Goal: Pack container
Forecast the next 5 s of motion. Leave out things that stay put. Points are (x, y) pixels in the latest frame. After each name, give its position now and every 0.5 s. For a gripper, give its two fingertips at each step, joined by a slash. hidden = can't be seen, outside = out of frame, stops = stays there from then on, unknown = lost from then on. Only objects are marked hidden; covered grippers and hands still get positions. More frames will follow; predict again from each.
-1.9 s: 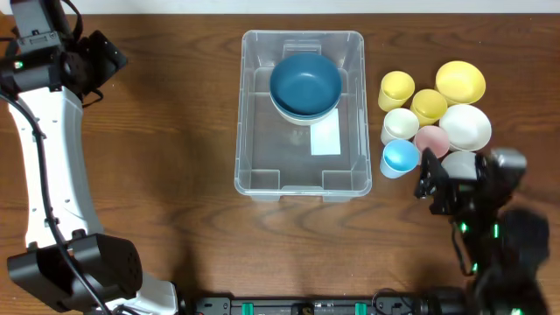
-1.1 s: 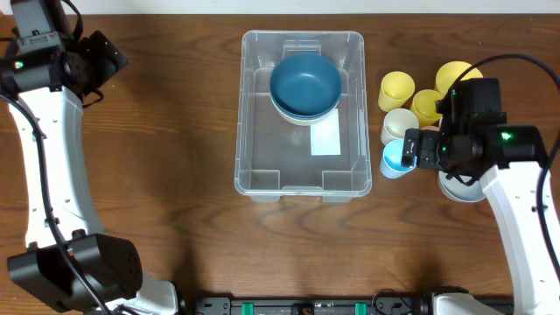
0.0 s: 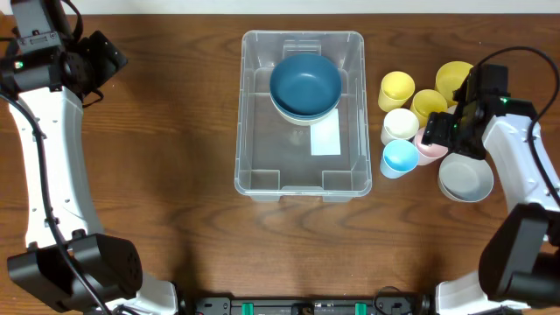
pink cup: (430, 145) (430, 145) (429, 143) (421, 131) (380, 124) (322, 138) (265, 151) (266, 164) (266, 172) stops
robot's right gripper: (426, 137)/(460, 147) (435, 145)/(446, 148) (442, 150)/(442, 150) (470, 125)/(470, 125) (371, 110)/(371, 110) (294, 124)/(294, 124) (278, 139)/(278, 139) (279, 153)/(279, 153) (276, 163)/(280, 161) (269, 164)/(286, 152) (339, 107)/(368, 98)

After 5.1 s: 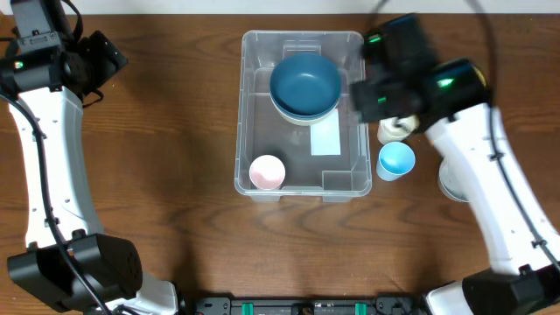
robot's right gripper: (367, 99)/(398, 95) (445, 95)/(475, 102) (406, 117)/(432, 120) (380, 153)/(406, 152) (381, 151)/(408, 151) (411, 142)/(444, 145) (402, 160)/(431, 163) (401, 160)/(423, 163) (412, 158)/(430, 161) (410, 157)/(424, 160) (408, 157)/(420, 160)

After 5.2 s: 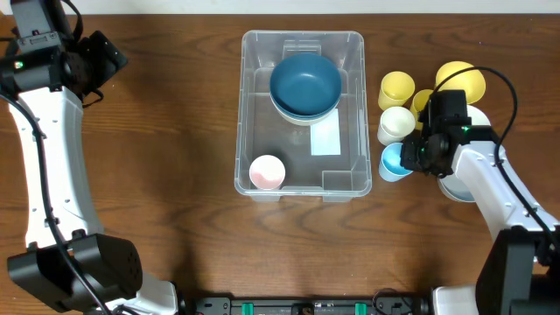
light blue cup: (397, 162) (404, 166) (393, 144) (359, 135) (318, 145) (277, 155) (271, 159) (271, 159) (274, 162) (273, 168) (270, 169)
robot's right gripper: (409, 159)/(415, 160) (414, 176)/(414, 176) (429, 137)/(429, 137) (341, 119)/(341, 119) (283, 144)/(283, 144) (281, 148)/(281, 148) (285, 149)/(285, 149) (285, 149)/(285, 149) (286, 153)/(286, 153) (273, 154)/(290, 145) (341, 133)/(366, 129)

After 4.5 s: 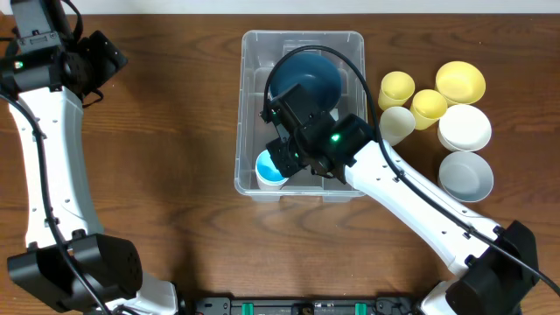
white cup: (396, 126) (396, 126) (396, 126) (395, 127) (395, 127) (395, 128) (390, 134) (355, 146) (319, 158) (299, 163) (282, 166)
robot's right gripper: (273, 154)/(290, 145) (341, 133)/(366, 129) (400, 117)/(427, 122) (403, 125)/(424, 134) (400, 127)/(418, 137) (403, 132)/(409, 135) (403, 140)/(403, 140) (419, 135)/(419, 135) (339, 145)/(339, 145) (288, 150)/(288, 150) (284, 153)/(284, 153)

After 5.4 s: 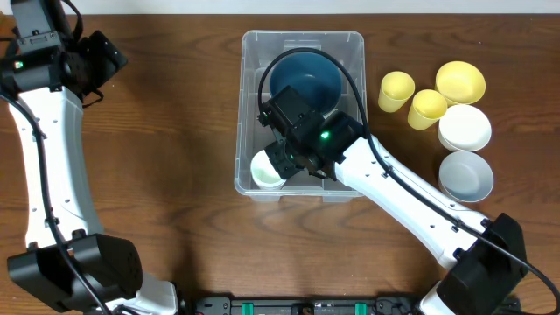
yellow cup: (427, 108) hidden (427, 108) (427, 108) (427, 108) (427, 108) (424, 108) (422, 117) (415, 117) (369, 107) (302, 117)
robot's right gripper: (275, 157)/(293, 146) (328, 116)/(352, 109) (455, 95)/(482, 102) (449, 97)/(472, 104) (437, 106)/(453, 110) (435, 106)/(448, 109) (435, 110)/(441, 111) (438, 115)/(438, 115) (433, 121)/(433, 121) (386, 100)/(386, 100) (303, 108)/(303, 108)

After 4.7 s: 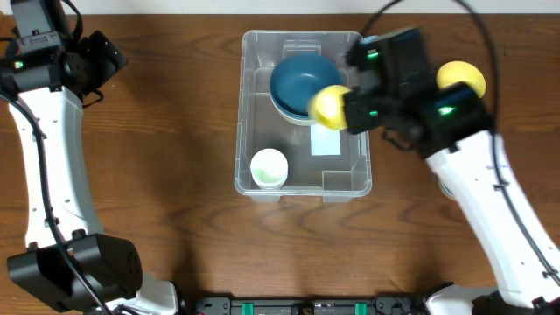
yellow cup: (333, 108) (281, 123) (278, 131) (277, 134) stops
yellow cup: hidden (396, 91) (396, 91) (396, 91) (396, 91) (396, 91) (396, 91) (396, 91) (393, 95) (405, 75) (306, 93)
robot's right gripper: (346, 100)/(346, 100) (295, 114)/(295, 114) (292, 123)/(292, 123) (287, 129)/(296, 126) (283, 126)/(299, 121) (340, 80)/(359, 78) (419, 69)/(438, 73) (403, 89)/(422, 92) (405, 99)/(405, 99) (420, 79)/(420, 79) (321, 88)/(321, 88)

